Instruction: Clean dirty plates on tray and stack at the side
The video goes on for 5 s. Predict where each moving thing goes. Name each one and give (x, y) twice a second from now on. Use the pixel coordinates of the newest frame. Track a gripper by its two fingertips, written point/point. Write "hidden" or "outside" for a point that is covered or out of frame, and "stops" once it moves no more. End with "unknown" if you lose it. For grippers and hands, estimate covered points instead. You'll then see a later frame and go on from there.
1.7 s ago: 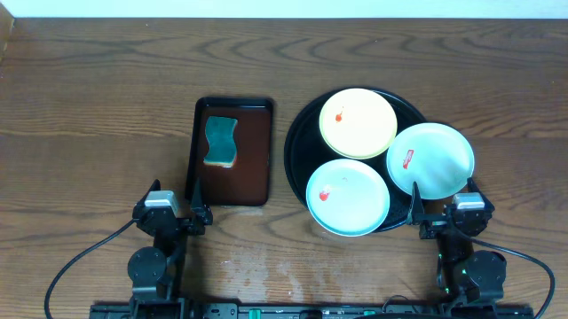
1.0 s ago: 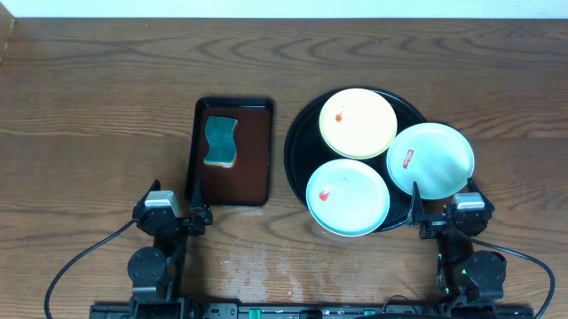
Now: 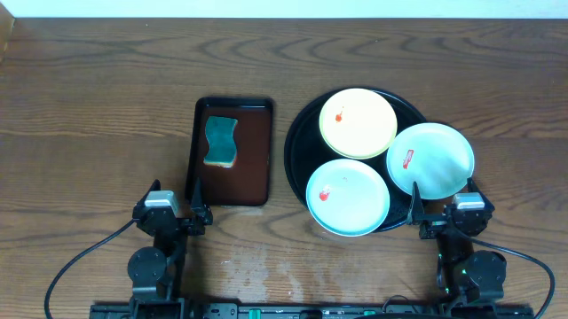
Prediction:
robot's left gripper: (158, 182)/(198, 180) (158, 182)/(198, 180) (158, 182)/(198, 180) (158, 182)/(198, 180) (158, 182)/(198, 180) (158, 182)/(198, 180) (162, 185)/(199, 181) (169, 166)/(208, 158) (177, 111)/(209, 103) (181, 116)/(210, 108) (183, 115)/(211, 108)
robot's right gripper: (415, 182)/(466, 179) (415, 182)/(466, 179) (415, 182)/(466, 179) (415, 182)/(466, 179) (411, 184)/(460, 178) (408, 180)/(456, 173) (403, 153)/(452, 146) (405, 130)/(436, 128) (393, 112)/(425, 112) (387, 119)/(403, 119) (393, 127)/(405, 127)

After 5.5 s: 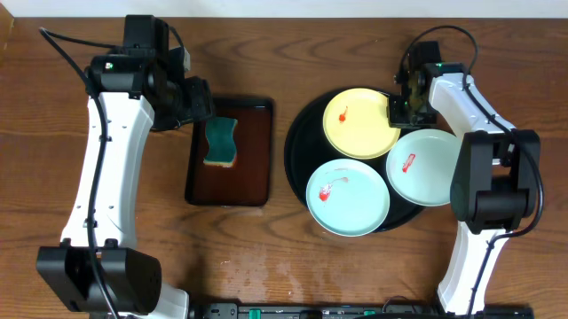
green and yellow sponge: (221, 142) (221, 142) (221, 142) (221, 142) (221, 142) (221, 142) (220, 143) (220, 140) (217, 128) (214, 115) (217, 112)
robot's left gripper: (183, 115)/(212, 109) (182, 116)/(209, 110) (194, 123)/(218, 120) (200, 137)/(225, 133) (206, 140)/(232, 137) (208, 142)/(233, 139) (213, 147)/(228, 145) (211, 147)/(230, 145) (219, 147)/(222, 147) (212, 119)/(214, 119) (222, 106)/(225, 106)

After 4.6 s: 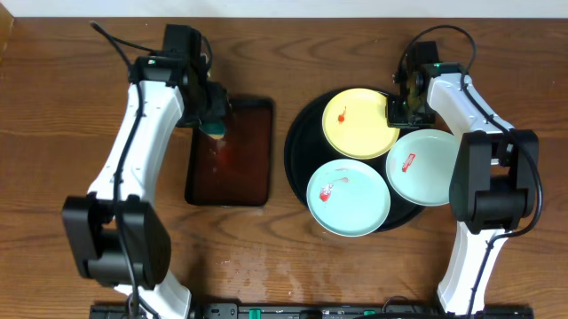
green and yellow sponge: (214, 113) (218, 112) (223, 111) (224, 111) (224, 112) (223, 113) (217, 115) (219, 120) (224, 126) (225, 127) (228, 116)
robot's left gripper: (210, 113)/(212, 113) (223, 106)/(225, 106) (220, 112)/(223, 112) (220, 113)/(222, 112) (219, 114)/(222, 114) (216, 114)/(219, 114) (211, 116)/(214, 116) (214, 121)/(217, 121) (217, 129)/(220, 128) (218, 125)/(221, 125) (220, 120)/(223, 120)

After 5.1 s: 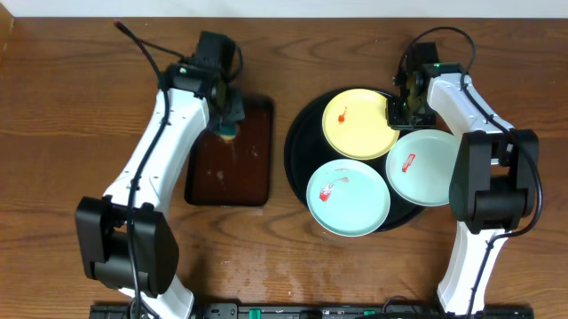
green and yellow sponge: (229, 113) (256, 73) (328, 106) (331, 106) (331, 109) (331, 112) (334, 110) (339, 104) (343, 105) (339, 86) (337, 88)
yellow plate: (360, 124) (360, 124) (359, 125) (352, 127) (350, 128) stops
robot's left gripper: (220, 112)/(223, 111) (260, 73)/(263, 72) (326, 105)/(328, 106) (328, 95)/(331, 95) (329, 103)/(331, 104) (325, 111)/(328, 112) (330, 108)/(333, 108) (336, 101)/(338, 102) (341, 103)/(343, 104) (337, 89)/(340, 89) (352, 87)/(354, 88)
robot's right gripper: (394, 125)/(401, 125) (395, 125)/(400, 125) (393, 124)/(393, 124) (386, 125)/(386, 125) stops

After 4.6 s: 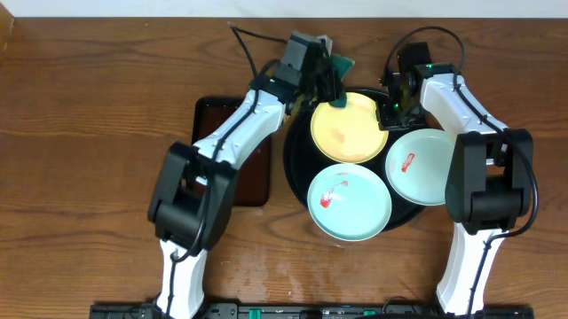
green and yellow sponge: (338, 81) (337, 90) (335, 100) (329, 116) (330, 129) (337, 132) (315, 129) (275, 123) (234, 116) (195, 114) (190, 118)
light blue plate with red blot: (350, 202) (355, 203) (360, 205) (366, 206) stops
pale green plate with red streak: (428, 167) (429, 162) (430, 158) stops
robot's left gripper: (338, 82)/(341, 82) (351, 89)/(353, 89) (339, 99)/(342, 99) (328, 118)/(330, 118) (326, 133)/(328, 133) (334, 135)/(337, 135) (327, 125)/(330, 126) (314, 94)/(316, 94) (241, 112)/(243, 112) (188, 116)/(190, 115) (187, 122)/(190, 121)

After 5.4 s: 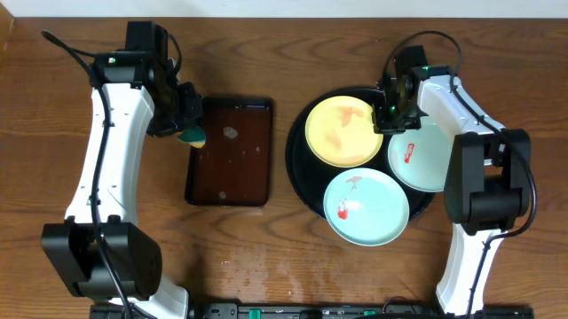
green and yellow sponge: (190, 120) (190, 118) (190, 118) (190, 117) (190, 116) (190, 116) (190, 116) (189, 116) (161, 117) (145, 118) (142, 119)
yellow plate: (344, 131) (344, 132) (345, 130) (346, 123) (347, 115) (339, 111) (330, 108) (285, 114) (250, 114) (230, 104) (223, 95)
robot's left gripper: (187, 123)/(190, 122) (187, 122)/(190, 121) (188, 122)/(190, 121) (188, 119)/(190, 118) (188, 119)/(190, 118) (188, 119)/(190, 118) (188, 119)/(190, 118) (187, 119)/(190, 118) (154, 120)/(157, 119) (135, 125)/(138, 123) (135, 124)/(138, 123)
robot's right gripper: (380, 131)/(380, 131) (380, 133)/(380, 133) (380, 132)/(380, 132) (380, 131)/(380, 131) (383, 114)/(383, 114) (389, 102)/(389, 102) (385, 103)/(385, 103) (319, 105)/(319, 105) (279, 105)/(279, 105) (249, 69)/(249, 69) (238, 80)/(238, 80)

